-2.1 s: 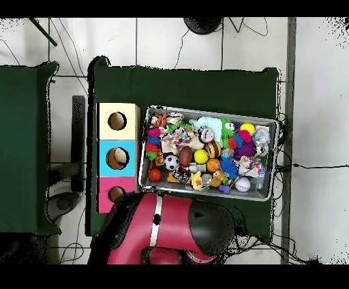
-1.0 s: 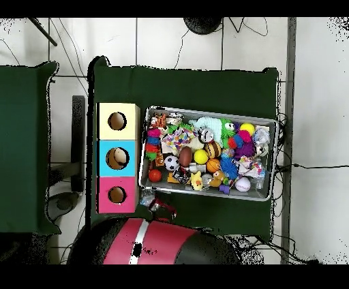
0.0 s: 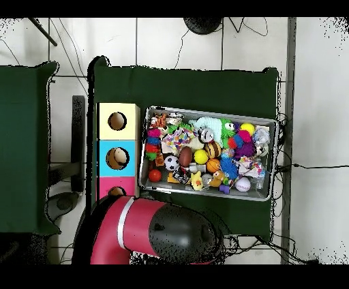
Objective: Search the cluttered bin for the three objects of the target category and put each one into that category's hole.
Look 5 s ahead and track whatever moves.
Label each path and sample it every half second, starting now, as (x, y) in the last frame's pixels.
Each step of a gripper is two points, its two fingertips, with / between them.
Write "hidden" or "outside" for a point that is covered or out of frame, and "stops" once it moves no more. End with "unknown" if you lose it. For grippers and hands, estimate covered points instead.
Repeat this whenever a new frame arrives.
gripper: (159, 198)/(168, 197) (159, 199)/(168, 197) (159, 199)/(168, 197) (159, 199)/(168, 197) (160, 199)/(169, 197) (160, 197)/(169, 197) (161, 195)/(169, 196) (161, 194)/(170, 196) (162, 199)/(170, 203) (157, 246)/(166, 252) (150, 265)/(158, 272)

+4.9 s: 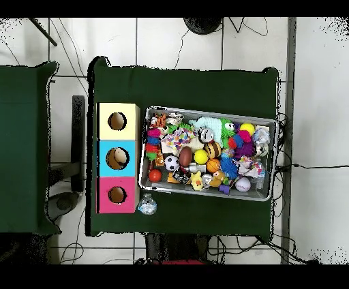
gripper: (151, 266)/(159, 273) (145, 252)/(153, 259) (135, 232)/(144, 238) (133, 238)/(140, 244) (131, 224)/(138, 229) (129, 208)/(136, 211) (128, 207)/(135, 210) (128, 207)/(135, 210) (128, 207)/(135, 210) stops

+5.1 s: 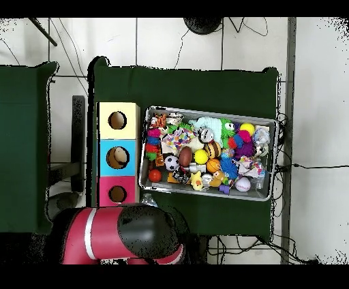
clear plastic bottle: (149, 204) (152, 205) (155, 204) (158, 201) (158, 201) (158, 201) (159, 200) (160, 198) hidden hidden hidden
gripper: (130, 207)/(138, 209) (136, 206)/(144, 208) (140, 206)/(148, 209) (145, 208)/(152, 211) (146, 208)/(154, 211) (147, 208)/(154, 211) (150, 207)/(157, 210) (153, 201)/(160, 205) (158, 195)/(164, 198) (158, 193)/(165, 195) (161, 194)/(161, 194)

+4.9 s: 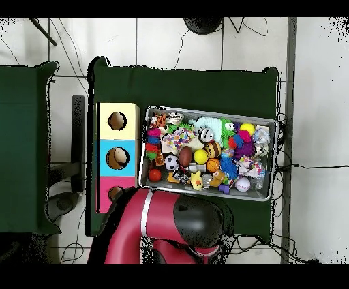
gripper: (159, 193)/(164, 195) (161, 194)/(161, 194) (161, 194)/(161, 194) (161, 199)/(161, 199) (161, 214)/(161, 214) (155, 251)/(155, 251) (146, 253)/(146, 253) (143, 253)/(143, 253) (143, 230)/(143, 230) (143, 197)/(143, 197) (142, 194)/(142, 194)

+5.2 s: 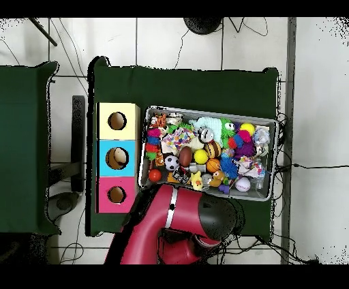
gripper: (142, 193)/(142, 193) (142, 192)/(142, 192) (142, 192)/(142, 192) (142, 194)/(142, 194) (142, 196)/(142, 196) (142, 199)/(142, 199) (143, 201)/(143, 201) (143, 201)/(144, 202) (146, 200)/(146, 200) (157, 192)/(158, 193) (160, 190)/(161, 191)

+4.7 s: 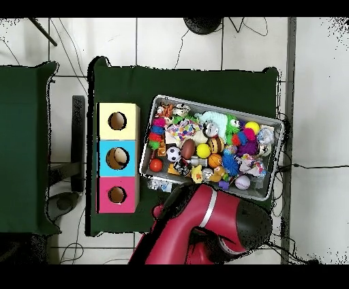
gripper: (160, 190)/(161, 191) (160, 190)/(161, 191) (160, 190)/(161, 191) (159, 190)/(161, 191) (157, 212)/(158, 214) (148, 256)/(154, 264) (138, 254)/(145, 262) (136, 251)/(143, 260) (134, 226)/(142, 233) (137, 216)/(145, 222) (140, 221)/(147, 227)

